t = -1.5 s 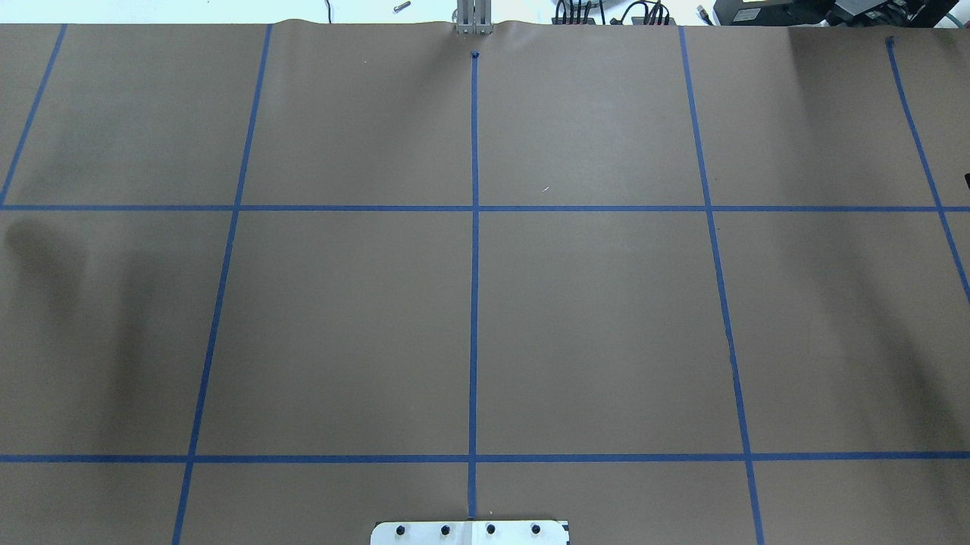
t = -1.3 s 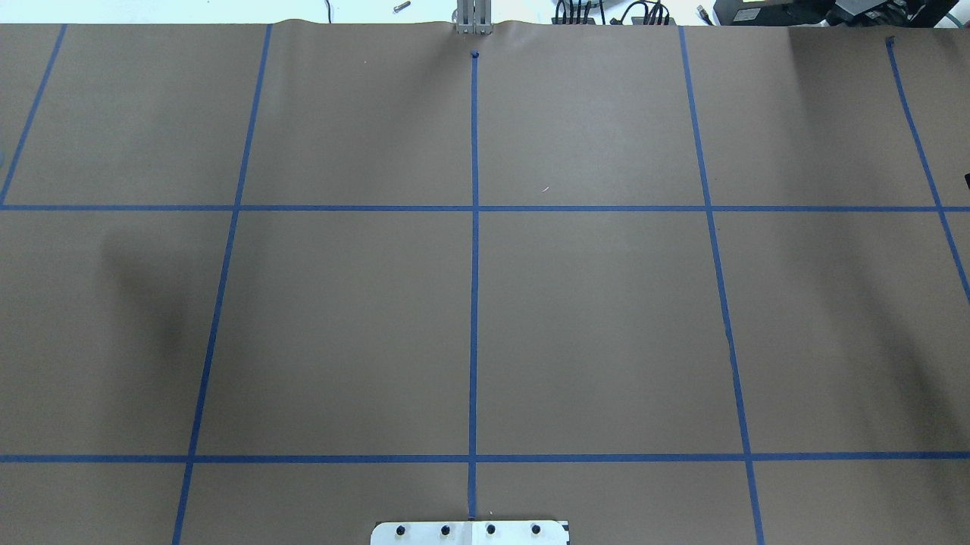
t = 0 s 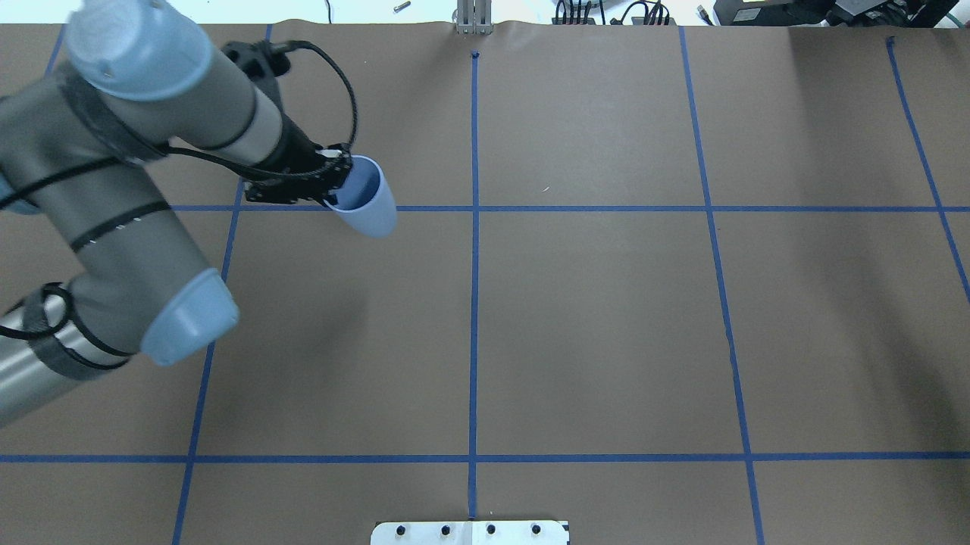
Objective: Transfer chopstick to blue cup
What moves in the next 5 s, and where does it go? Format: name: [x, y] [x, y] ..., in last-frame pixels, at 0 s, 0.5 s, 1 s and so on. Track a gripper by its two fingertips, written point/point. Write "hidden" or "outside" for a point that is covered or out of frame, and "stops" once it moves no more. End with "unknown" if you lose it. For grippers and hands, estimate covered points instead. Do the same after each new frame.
blue cup: [362, 197] [408, 221] [454, 245] [488, 264] [480, 265] stops
left gripper: [347, 182]/[332, 200] [396, 209]/[380, 224] [444, 237]/[429, 248] [480, 259]/[465, 267] [475, 258]/[459, 265] [475, 231]/[452, 241] [422, 190]/[399, 196] [243, 117]/[231, 122] outside outside outside

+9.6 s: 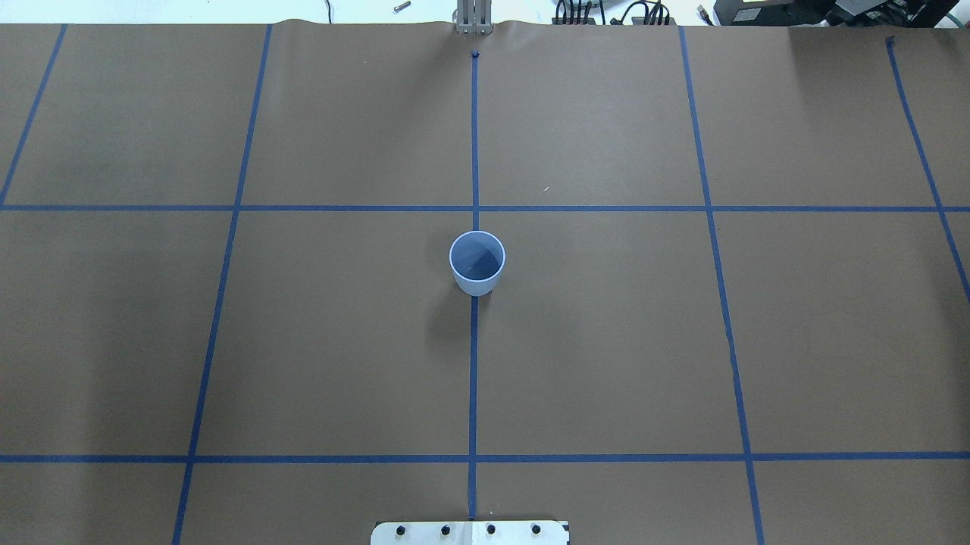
pink chopstick: hidden hidden hidden hidden hidden hidden hidden hidden [878, 104] [745, 124] [649, 145]
right gripper: outside outside outside outside outside outside outside outside outside [799, 98]/[800, 111] [722, 121]/[724, 134]

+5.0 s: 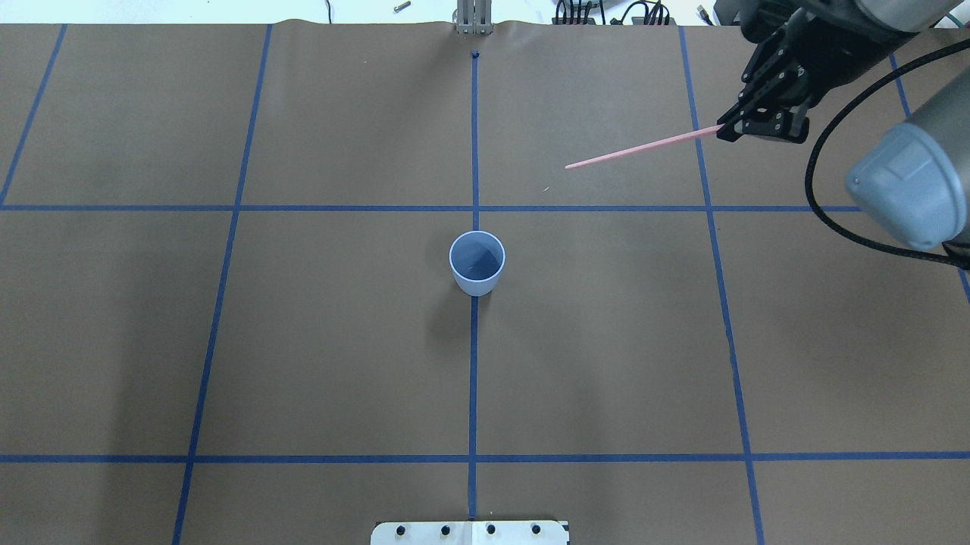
pink chopstick: [649, 145] [582, 183] [543, 210] [531, 230] [514, 237] [502, 248] [499, 257] [499, 263] [506, 261] stops
right gripper: [721, 121]/[723, 135] [645, 162]/[645, 176] [599, 194]/[599, 207] [576, 216]/[578, 229] [551, 225]/[553, 239] [535, 237]/[537, 251] [525, 246]/[526, 260] [517, 251]/[518, 266] [518, 223]/[517, 259] outside outside

